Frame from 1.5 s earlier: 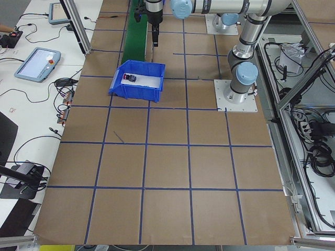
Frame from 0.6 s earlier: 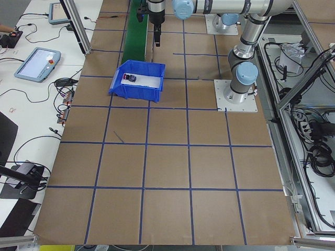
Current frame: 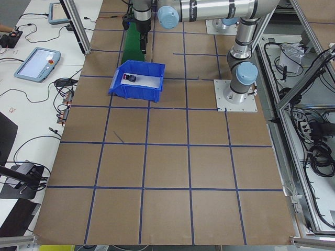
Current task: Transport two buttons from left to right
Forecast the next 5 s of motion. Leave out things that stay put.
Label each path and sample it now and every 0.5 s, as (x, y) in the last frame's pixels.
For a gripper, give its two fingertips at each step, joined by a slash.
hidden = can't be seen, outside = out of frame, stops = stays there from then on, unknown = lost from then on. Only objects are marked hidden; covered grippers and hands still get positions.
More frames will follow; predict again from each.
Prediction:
red push button: (129, 78) (129, 78) (129, 78) (129, 78) (129, 78) (129, 78) (129, 78) (129, 78) (129, 77) (130, 69) (132, 57)
robot's left gripper: (145, 54)/(146, 44) (133, 71)/(135, 59) (130, 79)/(134, 68) (130, 80)/(135, 69) (127, 82)/(132, 71) (127, 82)/(131, 72) (128, 83)/(132, 72) (128, 84)/(132, 73) (129, 82)/(132, 76) (128, 76)/(129, 71) (130, 64)/(130, 59)

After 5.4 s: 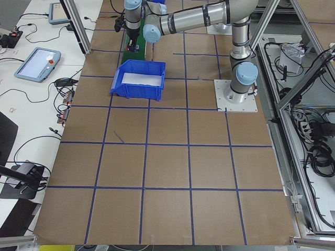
red push button: (133, 48) (133, 51) (133, 54) (133, 56) (133, 56) (133, 56) hidden hidden hidden hidden hidden
robot's left gripper: (132, 52)/(134, 48) (133, 53)/(135, 49) (133, 59)/(135, 54) (133, 58)/(135, 51) (132, 52)/(133, 41) (133, 68)/(133, 58) (137, 78)/(138, 68) (142, 82)/(142, 73) (142, 85)/(141, 76) (143, 87)/(142, 77) (146, 87)/(144, 78)

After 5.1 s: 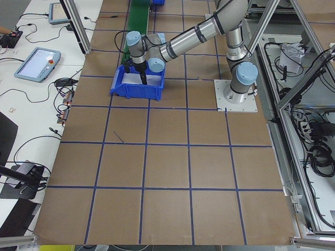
robot's left gripper: (146, 88)/(144, 79) (145, 88)/(144, 79) (147, 89)/(145, 81) (145, 89)/(144, 82) (143, 85)/(143, 84) (142, 78)/(141, 76) (142, 75)/(141, 72) (144, 84)/(145, 75) (139, 85)/(144, 76) stops

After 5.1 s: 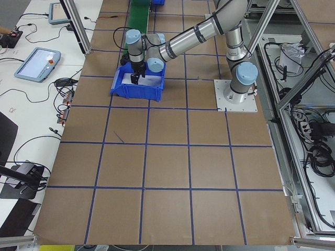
robot's left gripper: (137, 87)/(143, 78) (136, 88)/(142, 80) (136, 90)/(141, 83) (136, 90)/(139, 85) (135, 86)/(137, 83) (135, 73)/(136, 70) (136, 56)/(136, 53) (137, 45)/(137, 42) (134, 44)/(133, 41) (130, 48)/(129, 45) (129, 51)/(128, 48)
robot's right gripper: outside outside outside outside outside outside outside outside outside (152, 10)/(151, 4) (146, 19)/(147, 13)

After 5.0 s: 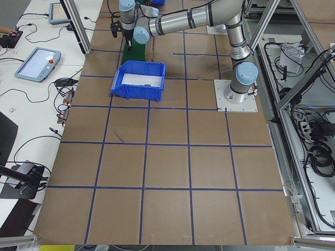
robot's left gripper: (129, 51)/(128, 48) (128, 62)/(127, 56) (135, 81)/(133, 73) (142, 83)/(139, 76) (146, 87)/(144, 80) (147, 89)/(145, 82) (142, 87)/(140, 80) (143, 87)/(141, 79) (144, 90)/(144, 81) (145, 90)/(145, 84) (143, 86)/(143, 81)
robot's right gripper: (147, 18)/(147, 12) (143, 23)/(144, 16) (139, 24)/(140, 18) (139, 25)/(139, 19) (140, 20)/(140, 18) outside outside outside outside stops

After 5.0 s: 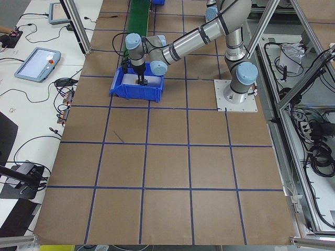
yellow push button: (141, 82) (138, 70) (133, 52) (130, 48) (127, 49) (126, 50) (126, 51) (126, 51) (126, 51) (127, 52) (132, 54)
robot's left gripper: (143, 86)/(143, 81) (140, 74)/(139, 69) (135, 53)/(134, 49) (133, 49)/(131, 45) (131, 52)/(129, 47) (128, 55)/(126, 50) (128, 55)/(126, 50) (128, 55)/(127, 50) (128, 55)/(127, 50) (129, 55)/(127, 50) (133, 57)/(132, 52)

